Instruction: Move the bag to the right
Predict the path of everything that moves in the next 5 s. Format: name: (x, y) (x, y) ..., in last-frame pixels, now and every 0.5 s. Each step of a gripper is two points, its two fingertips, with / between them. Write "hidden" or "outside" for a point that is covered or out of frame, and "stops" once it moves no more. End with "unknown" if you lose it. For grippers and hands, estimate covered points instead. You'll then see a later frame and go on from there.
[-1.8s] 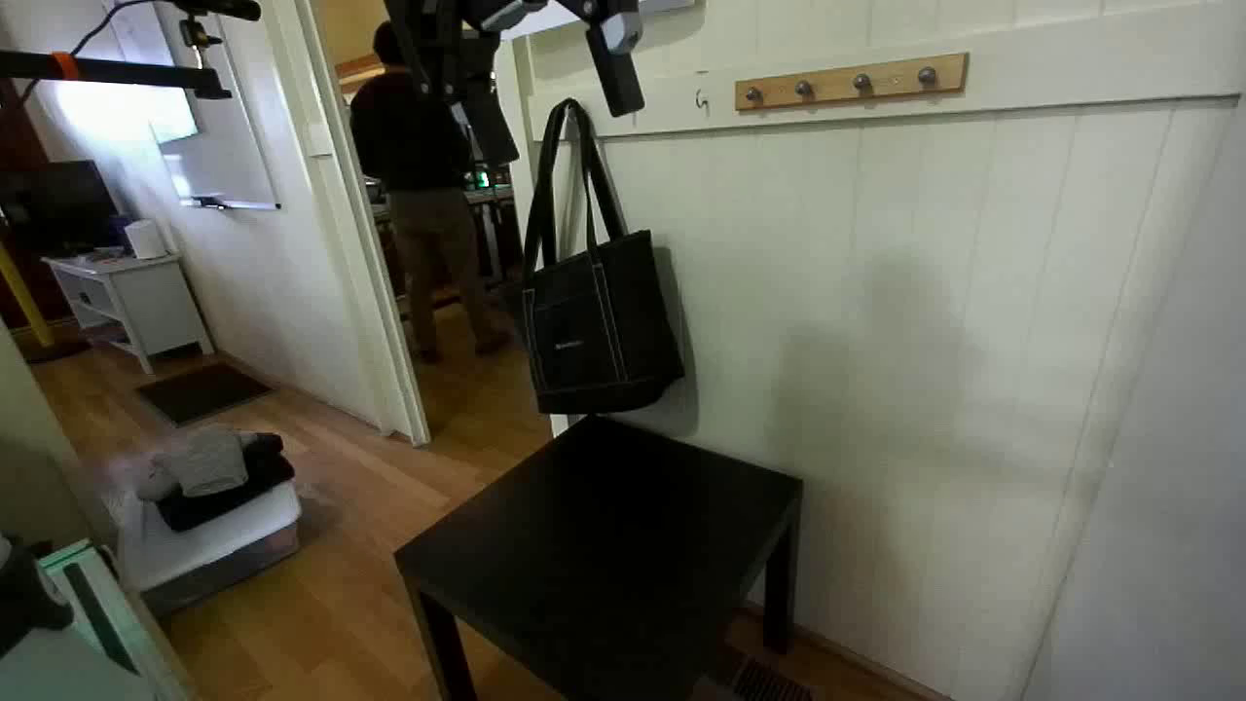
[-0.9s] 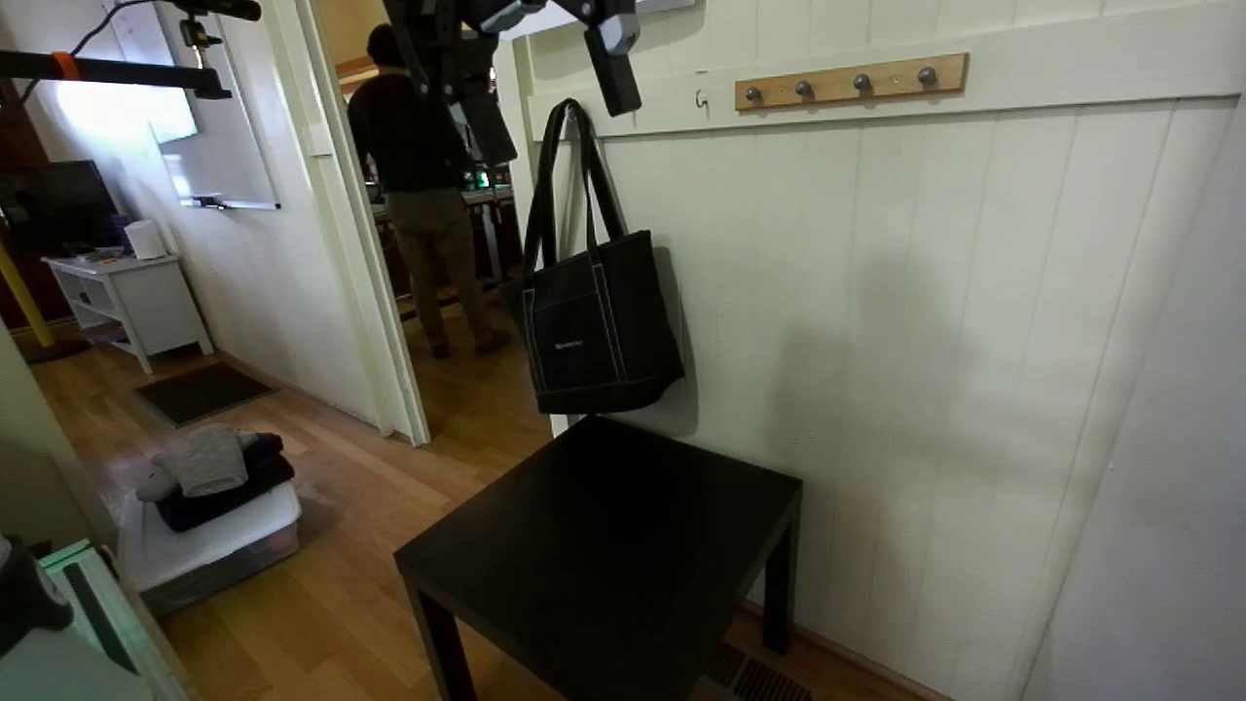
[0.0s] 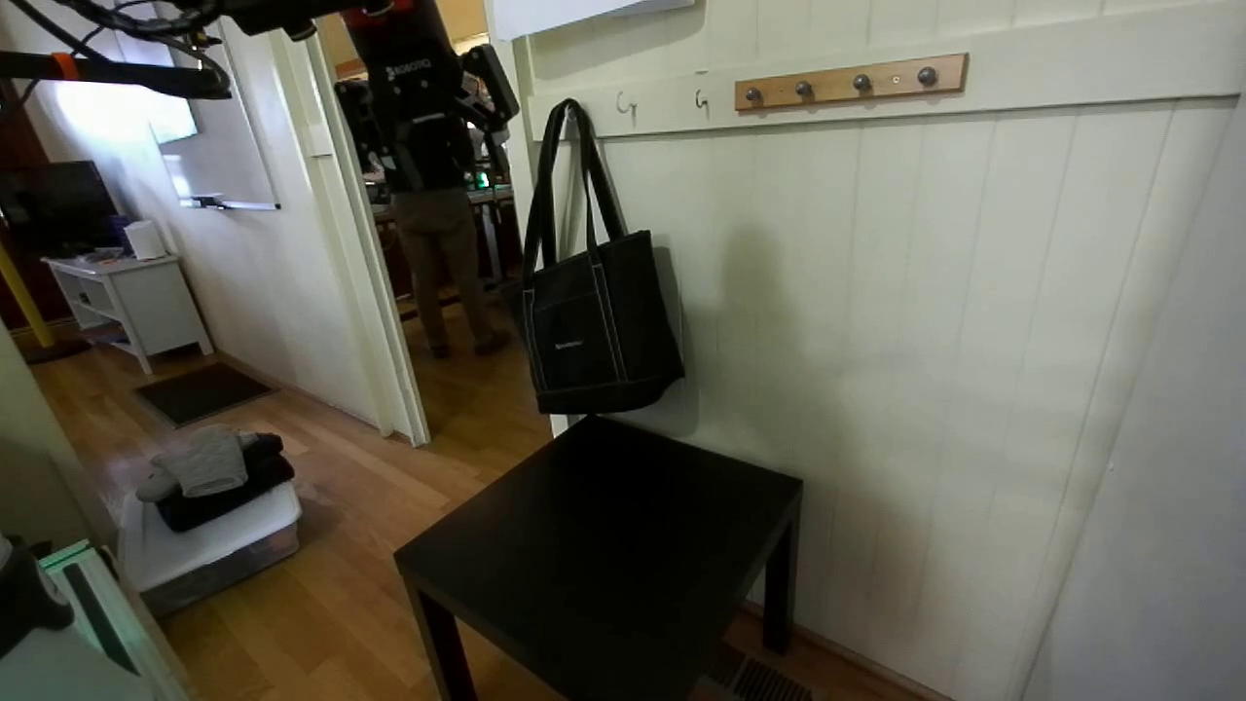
gripper: (503, 174)/(423, 192) (498, 178)/(420, 197) (511, 170)/(445, 185) (518, 185)/(465, 193) (538, 183)/(490, 192) (556, 179)/(513, 188) (568, 170)/(527, 177) (573, 169)/(533, 175) (581, 154)/(542, 160) (586, 159)/(548, 164) (590, 174)/(552, 176)

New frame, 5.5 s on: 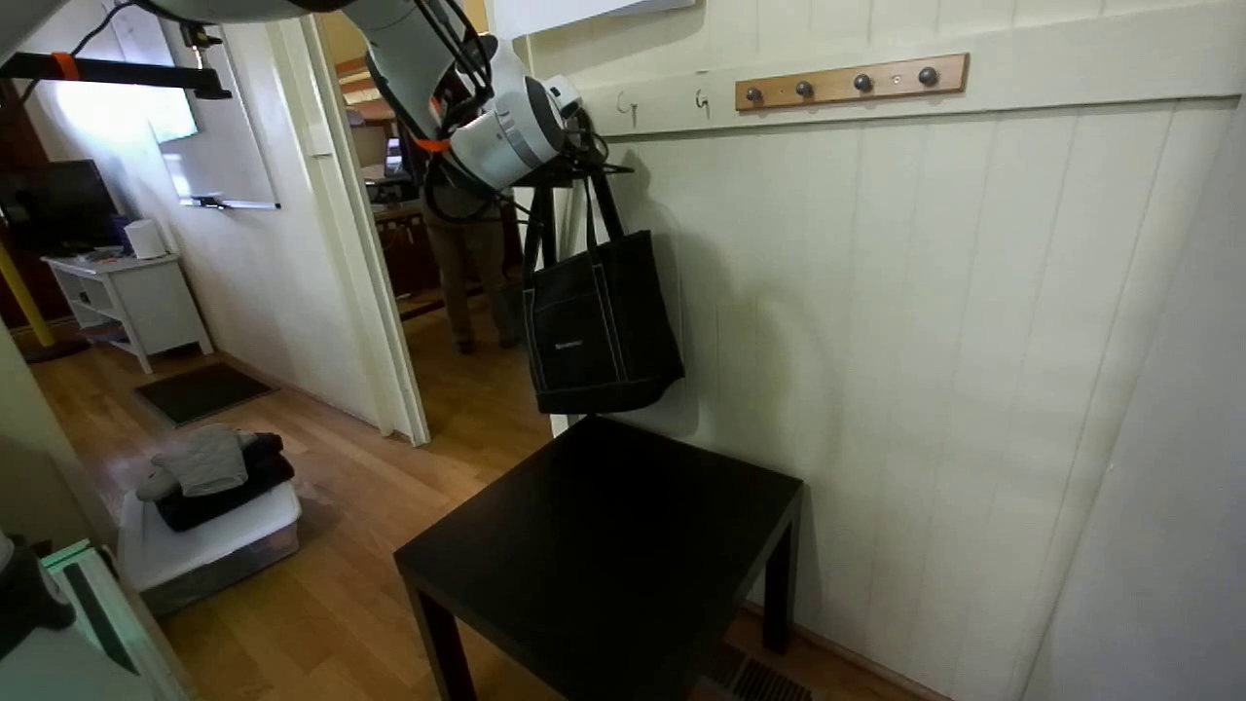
black tote bag: (596, 302) (594, 301) (592, 300) (590, 299) (588, 295) (595, 282) (607, 269) (617, 278) (627, 287) (634, 298) (635, 320)
gripper: (597, 176)/(558, 176) (595, 175)/(556, 174) (591, 173)/(567, 173) (587, 162)/(584, 162) (587, 159)/(585, 159) (591, 136)/(589, 135) (602, 115)/(601, 115) (590, 126)/(588, 125) (607, 119)/(605, 118) (622, 135)/(620, 134) (638, 150)/(636, 148)

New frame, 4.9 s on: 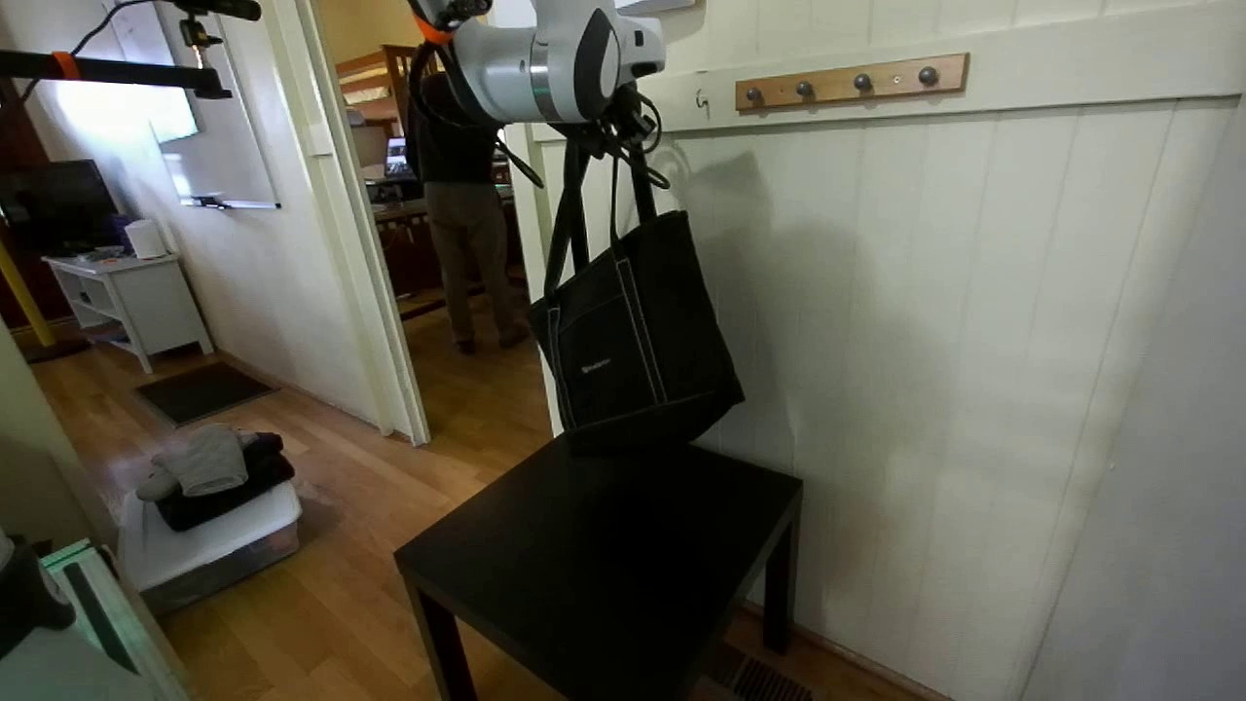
black tote bag: (633, 313) (642, 337) (642, 352) (636, 358) (644, 370) (650, 375) (657, 386) (663, 397) stops
gripper: (634, 144)/(631, 143) (638, 172)/(636, 171) (626, 190)/(624, 188) (617, 189)/(616, 187) (654, 211)/(652, 210) (661, 222)/(659, 220) (681, 230)/(659, 216) (686, 224)/(653, 203) (683, 210)/(649, 192) (678, 194)/(644, 179) (679, 177)/(645, 165)

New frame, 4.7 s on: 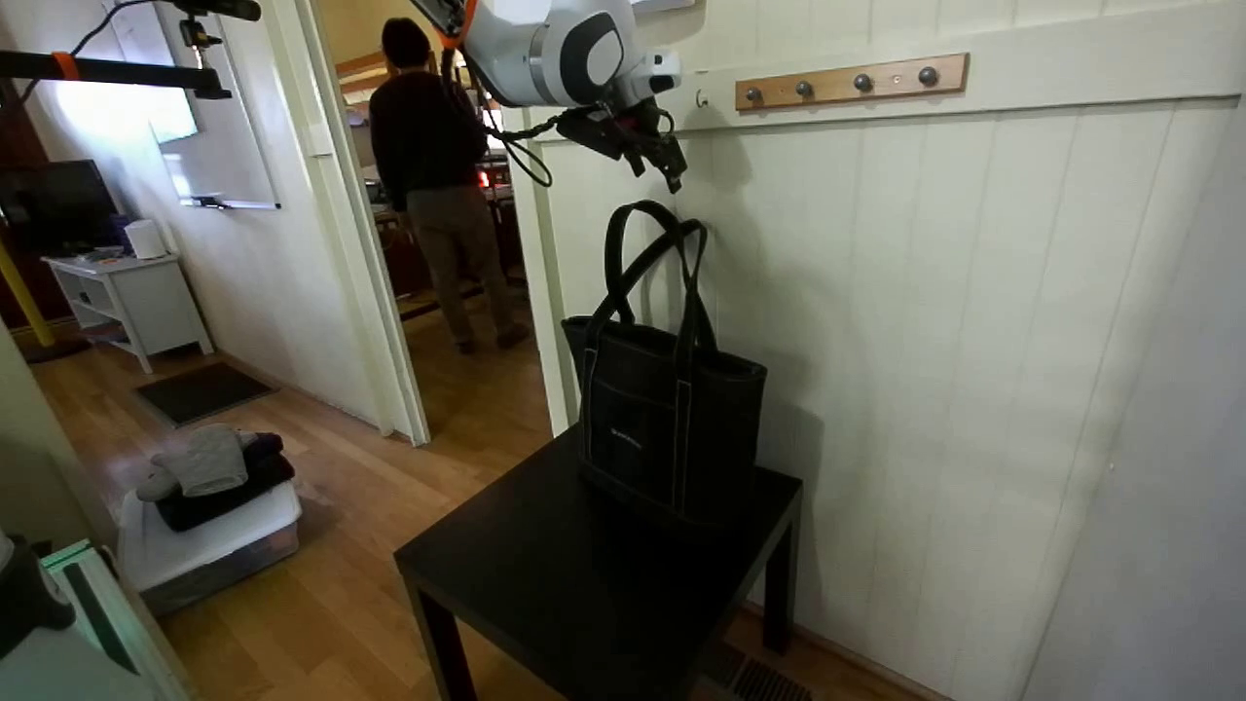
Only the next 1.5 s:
gripper: (676, 188)/(642, 174) (679, 173)/(646, 163) (664, 168)/(629, 160) (648, 161)/(605, 158)

